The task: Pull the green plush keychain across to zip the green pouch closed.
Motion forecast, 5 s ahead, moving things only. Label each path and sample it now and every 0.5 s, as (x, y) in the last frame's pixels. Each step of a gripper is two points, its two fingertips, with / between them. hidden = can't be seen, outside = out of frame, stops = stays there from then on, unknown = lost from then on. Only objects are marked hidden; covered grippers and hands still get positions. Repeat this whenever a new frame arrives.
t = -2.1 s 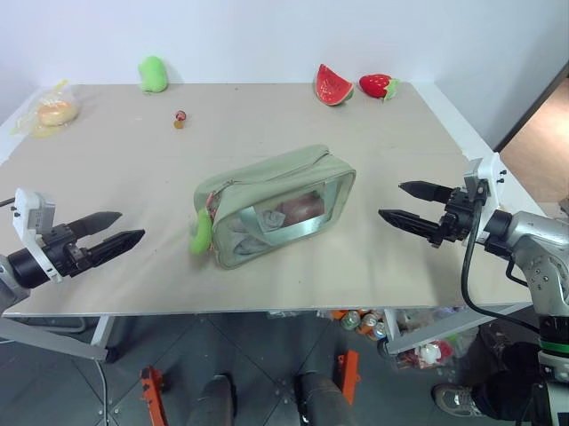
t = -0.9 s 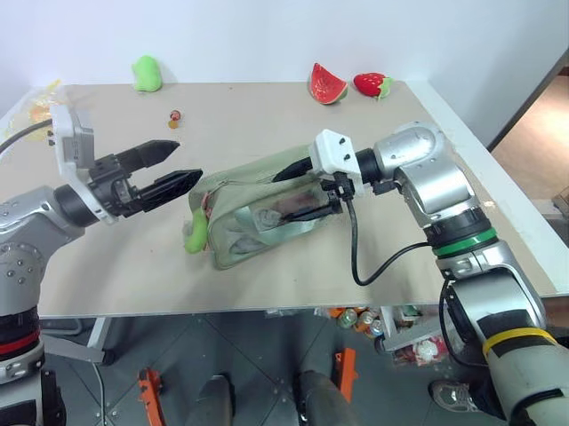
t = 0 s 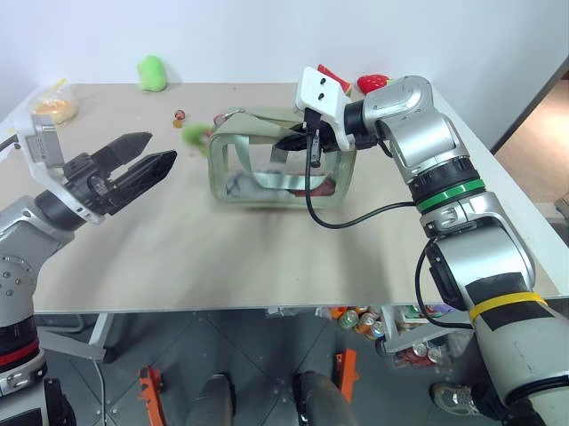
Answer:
green pouch with clear window: (283, 158) (269, 178) stops
green plush keychain: (197, 136) (188, 165) (188, 165) (192, 164) (192, 162) (194, 162) (196, 161) (195, 161) (195, 161) (203, 147) (222, 115)
left gripper: (152, 134)/(177, 153) (146, 141)/(171, 158) (145, 148)/(169, 162) (145, 156)/(170, 168) (154, 153)/(177, 163) (180, 140)/(199, 154) (194, 145)/(210, 162) (189, 151)/(207, 163) (183, 157)/(203, 165) (192, 143)/(210, 149) (217, 105)/(228, 113)
right gripper: (280, 133)/(274, 146) (267, 158)/(261, 170) (290, 149)/(281, 167) (321, 138)/(310, 162) (345, 133)/(331, 161) (338, 148)/(325, 171) (336, 156)/(327, 168) stops

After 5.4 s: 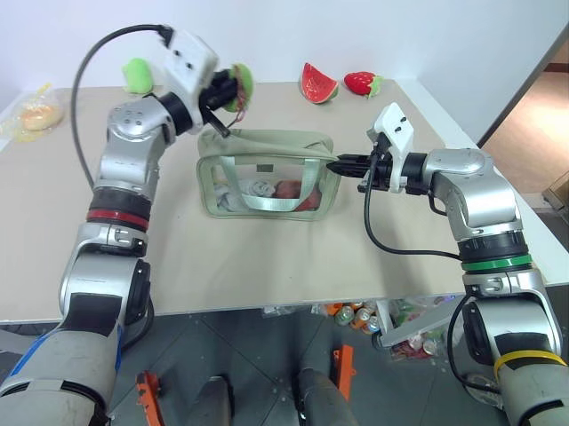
green plush keychain: (238, 89) (267, 113) (246, 111) (260, 133) (261, 135) (260, 137) (262, 138) (265, 138) (268, 138) stops
left gripper: (237, 75)/(242, 84) (260, 77)/(276, 114) (229, 71)/(251, 106) (239, 81)/(262, 114) (216, 74)/(240, 103) (185, 146)/(204, 170) (200, 162)/(212, 172) (205, 164)/(214, 171) (208, 166)/(217, 171) stops
right gripper: (333, 158)/(325, 166) (333, 158)/(326, 166) (333, 158)/(325, 166) (330, 157)/(323, 165) (328, 157)/(321, 165) (327, 157)/(319, 164) (329, 157)/(322, 165) (334, 157)/(318, 176) (307, 136)/(294, 163) (280, 114)/(269, 151) (270, 117)/(261, 142)

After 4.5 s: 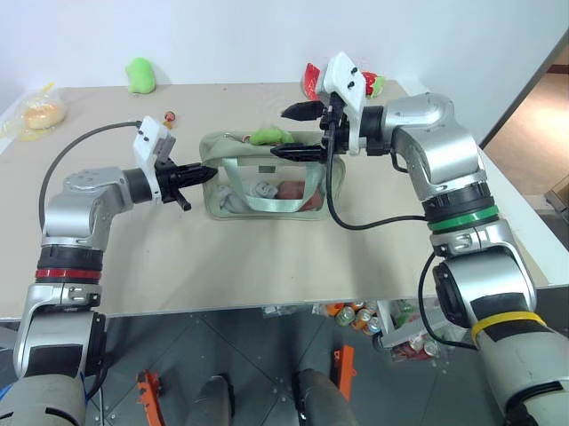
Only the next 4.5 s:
green plush keychain: (270, 138) (270, 137) (270, 136) (298, 107) (374, 95) (387, 162) (359, 186) (350, 209) (346, 209) (342, 209)
left gripper: (212, 167)/(219, 171) (212, 168)/(218, 172) (212, 170)/(218, 173) (213, 169)/(220, 173) (215, 169)/(222, 173) (216, 170)/(222, 175) (214, 172)/(220, 177) (214, 172)/(220, 177) (211, 169)/(225, 179) (208, 167)/(230, 181)
right gripper: (280, 114)/(269, 151) (270, 117)/(261, 142) (262, 125)/(256, 134) (300, 83)/(293, 92) (371, 72)/(366, 83) (380, 167)/(379, 174) (349, 193)/(348, 200) (349, 214)/(349, 219) (351, 201)/(347, 214) (353, 189)/(345, 210)

